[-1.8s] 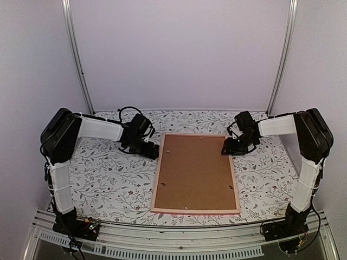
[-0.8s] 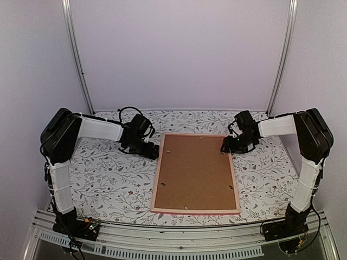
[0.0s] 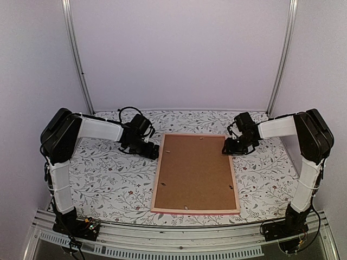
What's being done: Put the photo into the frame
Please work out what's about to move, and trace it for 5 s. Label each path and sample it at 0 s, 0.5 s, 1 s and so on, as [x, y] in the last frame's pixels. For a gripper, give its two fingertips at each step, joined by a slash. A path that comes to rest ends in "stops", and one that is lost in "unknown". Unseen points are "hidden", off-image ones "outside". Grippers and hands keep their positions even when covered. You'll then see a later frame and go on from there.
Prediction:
robot's left gripper: [142, 153]/[158, 156] [142, 153]/[158, 156] [142, 153]/[158, 156] [142, 153]/[158, 156] [142, 153]/[158, 156] [144, 153]/[159, 155] [147, 155]/[161, 156] [148, 158]/[161, 159] [153, 160]/[160, 160] stops
robot's right gripper: [223, 152]/[230, 153] [226, 151]/[231, 152] [225, 151]/[231, 152] [227, 151]/[231, 152] [226, 151]/[231, 153] [224, 150]/[231, 152] [221, 148]/[226, 149] [216, 145]/[223, 147] stops

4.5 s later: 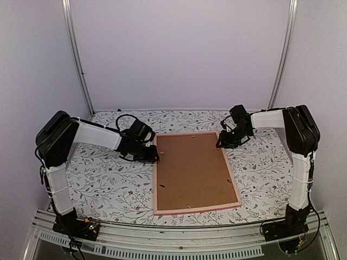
robot's left gripper: [154, 159]/[159, 159] [154, 159]/[159, 159] [154, 159]/[159, 159] [153, 159]/[160, 159] [152, 158]/[163, 158] [152, 153]/[164, 153] [151, 154]/[164, 154] [151, 154]/[163, 155] [150, 154]/[163, 155] [151, 153]/[163, 155] [154, 152]/[164, 153]

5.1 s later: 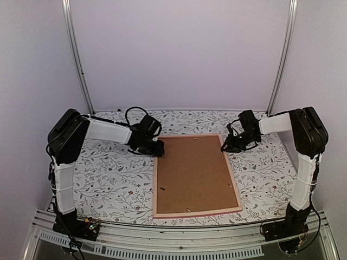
robot's left gripper: [154, 152]/[163, 153] [155, 152]/[161, 152] [155, 152]/[159, 152] [152, 155]/[159, 155] [152, 156]/[161, 155] [150, 157]/[163, 155] [149, 164]/[164, 164] [152, 173]/[168, 176] [155, 176]/[170, 180] [156, 175]/[171, 181] [153, 178]/[168, 184]

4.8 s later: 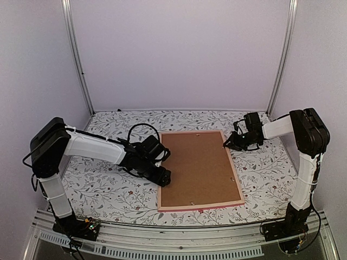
robot's left gripper: [155, 177]/[170, 183] [154, 180]/[165, 185] [156, 182]/[164, 184] [153, 180]/[162, 181] [150, 179]/[163, 180] [150, 180]/[163, 182] [153, 179]/[164, 182] [155, 180]/[164, 182] [157, 180]/[163, 182] [151, 178]/[165, 183] [149, 173]/[165, 177]

